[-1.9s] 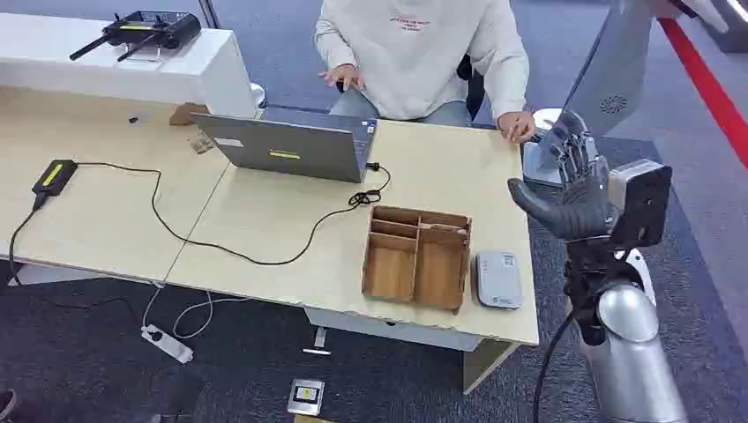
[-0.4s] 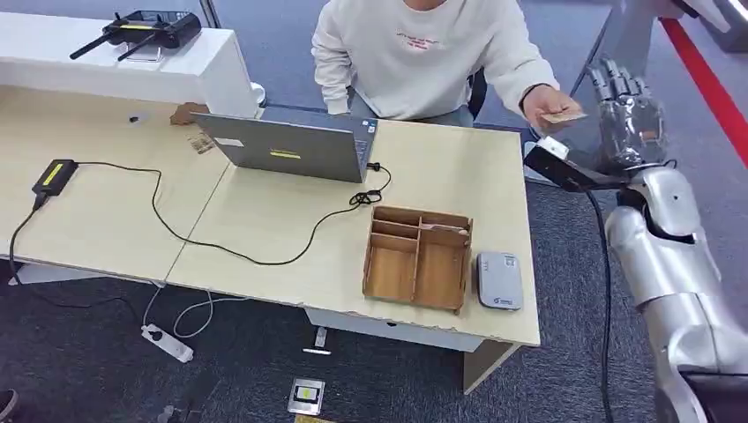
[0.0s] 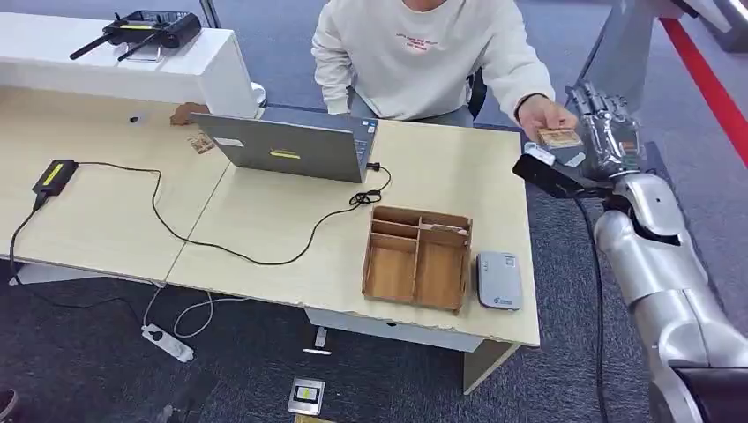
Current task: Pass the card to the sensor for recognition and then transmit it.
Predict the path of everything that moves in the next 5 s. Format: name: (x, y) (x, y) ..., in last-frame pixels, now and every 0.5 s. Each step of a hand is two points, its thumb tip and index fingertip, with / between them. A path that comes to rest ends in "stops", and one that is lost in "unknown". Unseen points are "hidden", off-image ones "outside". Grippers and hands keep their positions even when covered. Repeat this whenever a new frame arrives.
tan printed card: (560, 138) (553, 146) (570, 143) (591, 130) (598, 150) (595, 192) (588, 227) (568, 234) (547, 240) (526, 248) (510, 259)
robot hand: (547, 148)/(569, 89) (549, 154)/(562, 111) (561, 151)/(565, 137) (583, 137)/(586, 126) (589, 155)/(593, 146) (584, 194)/(589, 188) (577, 227)/(582, 222) (558, 235)/(561, 228) (539, 242)/(541, 235) (518, 251)/(521, 242) (501, 262)/(503, 253)
human hand on the right: (554, 127)/(566, 133) (543, 139)/(556, 141) (556, 140)/(568, 137) (449, 108)/(449, 114) (407, 96)/(403, 107) (409, 99)/(405, 111) stops

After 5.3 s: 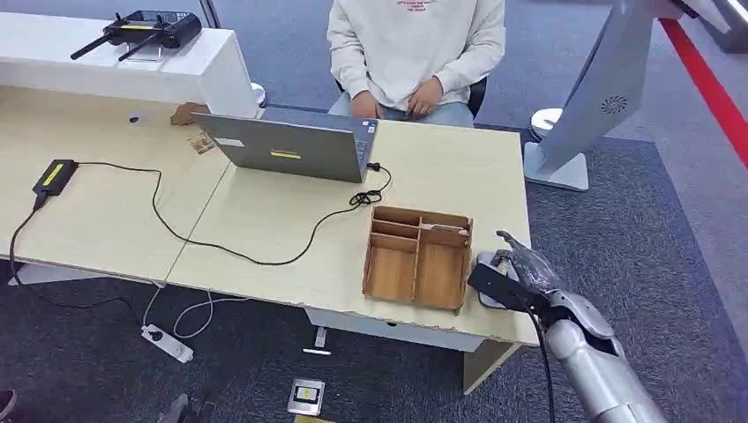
tan printed card: (503, 268) (501, 271) (511, 258) (539, 218) (575, 165) (576, 145) (564, 130) (495, 138) (439, 145) stops
robot hand: (493, 270)/(494, 261) (491, 272)/(494, 263) (501, 260)/(504, 251) (527, 220)/(531, 211) (559, 166)/(563, 157) (562, 148)/(566, 139) (561, 132)/(565, 118) (546, 122)/(550, 81) (534, 124)/(541, 58) (533, 171)/(553, 90) (522, 213)/(542, 143)
human hand on the left: (381, 116)/(373, 123) (381, 116)/(373, 123) (381, 116)/(373, 123) (382, 116)/(374, 123) outside outside outside outside outside outside (366, 116)/(360, 123)
human hand on the right: (410, 102)/(407, 115) (410, 102)/(407, 115) (410, 102)/(406, 114) (441, 96)/(443, 109) (521, 83)/(538, 99) (537, 112)/(550, 114) (539, 134)/(549, 127) (486, 131)/(492, 133) (439, 123)/(442, 131) (415, 96)/(414, 104) (414, 107)/(411, 118)

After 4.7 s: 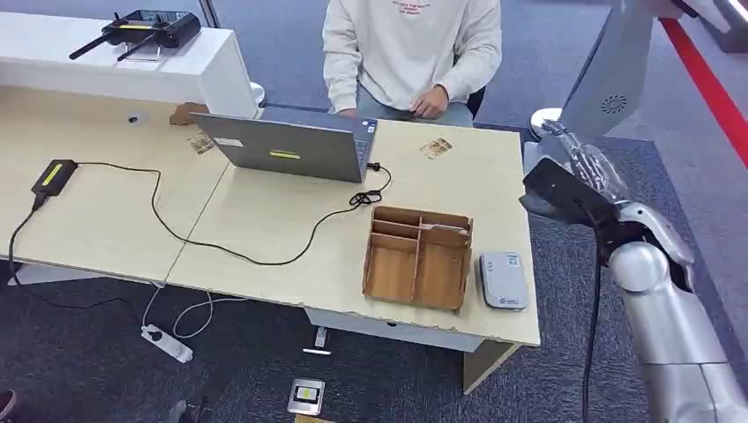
robot hand: (522, 201)/(543, 126) (522, 221)/(541, 155) (518, 237)/(536, 178) (505, 245)/(522, 191) (489, 242)/(502, 190) (468, 230)/(478, 176) (449, 228)/(456, 174) (444, 234)/(450, 183) (442, 234)/(451, 180) (443, 237)/(450, 186) (446, 237)/(451, 195)
human hand on the left: (359, 117)/(353, 123) (371, 116)/(364, 123) stops

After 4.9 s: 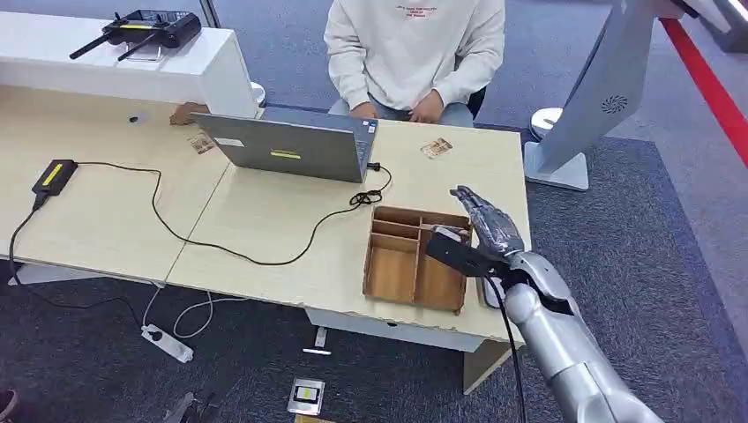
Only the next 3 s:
white card: (445, 229) (449, 228) (455, 222) (489, 174) (522, 134) (544, 117) (565, 100)
robot hand: (445, 238)/(451, 192) (449, 233)/(453, 211) (454, 224)/(458, 213) (483, 176)/(486, 166) (513, 136)/(516, 126) (534, 119)/(537, 108) (556, 101)/(559, 90)
human hand on the right: (413, 111)/(410, 122) (413, 111)/(410, 122) (413, 111)/(410, 122) (413, 111)/(410, 122) (441, 108)/(442, 115) (488, 104)/(494, 103) (535, 100)/(547, 92)

